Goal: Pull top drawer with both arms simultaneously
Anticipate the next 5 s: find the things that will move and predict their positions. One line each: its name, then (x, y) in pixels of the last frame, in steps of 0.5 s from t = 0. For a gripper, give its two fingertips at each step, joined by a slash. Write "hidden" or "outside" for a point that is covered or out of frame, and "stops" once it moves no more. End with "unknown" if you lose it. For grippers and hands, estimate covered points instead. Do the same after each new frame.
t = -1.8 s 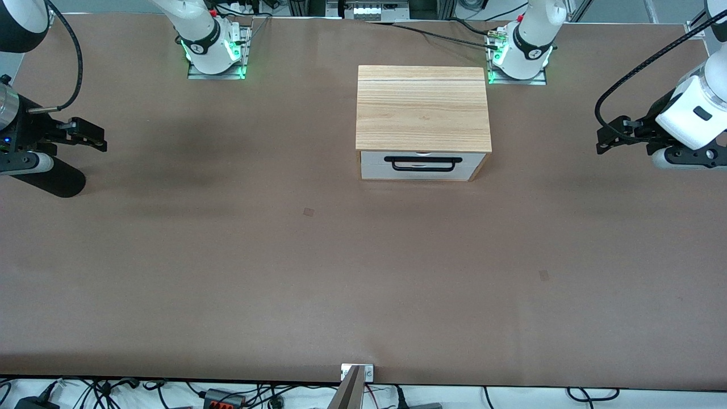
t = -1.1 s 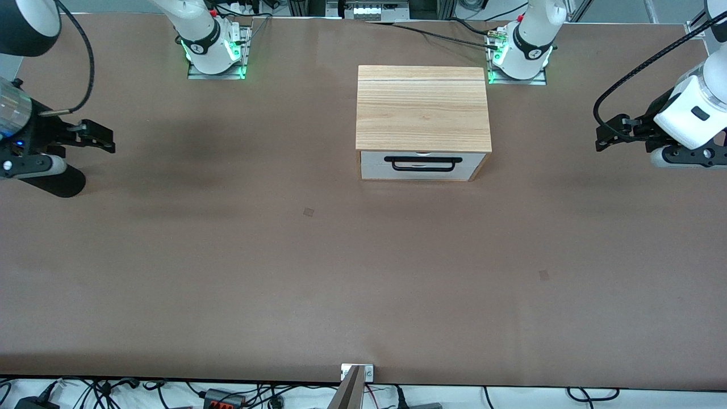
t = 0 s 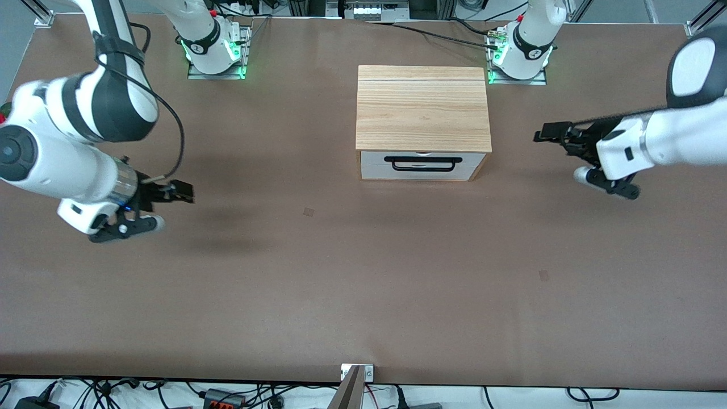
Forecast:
robot's left gripper: (537, 137)/(567, 150) (506, 161)/(512, 177) (477, 177)/(473, 189) (458, 162)/(452, 173) (450, 160)/(446, 167) (449, 161)/(445, 166) stops
robot's right gripper: (152, 207)/(188, 199) (219, 215)/(244, 209) (287, 226)/(302, 220) (343, 217)/(354, 208) (370, 187)/(377, 171) (392, 183)/(397, 168) (398, 175)/(400, 163) (400, 171)/(402, 162) stops

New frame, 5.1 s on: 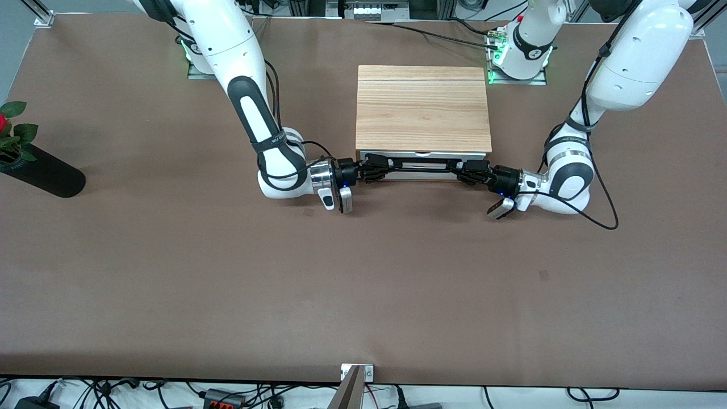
wooden top drawer with white front and black handle: (423, 120) (423, 129) (423, 147) (423, 152) stops
robot's left gripper: (446, 164)/(445, 167) (447, 174)/(446, 176) (448, 193)/(447, 195) (449, 197)/(446, 200) (459, 198)/(452, 205) (478, 204)/(476, 212) (496, 206)/(513, 215) (517, 210)/(550, 216) (567, 201)/(609, 205) (597, 171)/(643, 173) (597, 163)/(641, 167)
robot's right gripper: (401, 166)/(402, 163) (401, 176)/(402, 173) (401, 196)/(402, 193) (399, 202)/(400, 198) (389, 212)/(392, 203) (357, 230)/(363, 227) (308, 247)/(321, 253) (199, 265)/(215, 276) (138, 254)/(160, 268) (121, 252)/(147, 265) (92, 208)/(127, 216)

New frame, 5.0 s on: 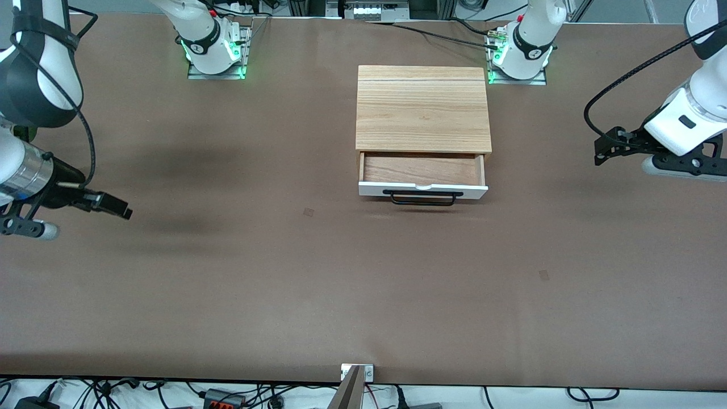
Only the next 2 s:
robot's right gripper: (92, 207)/(127, 215) (82, 168)/(123, 173) (83, 169)/(124, 170) (77, 167)/(118, 170) (76, 169)/(117, 171)

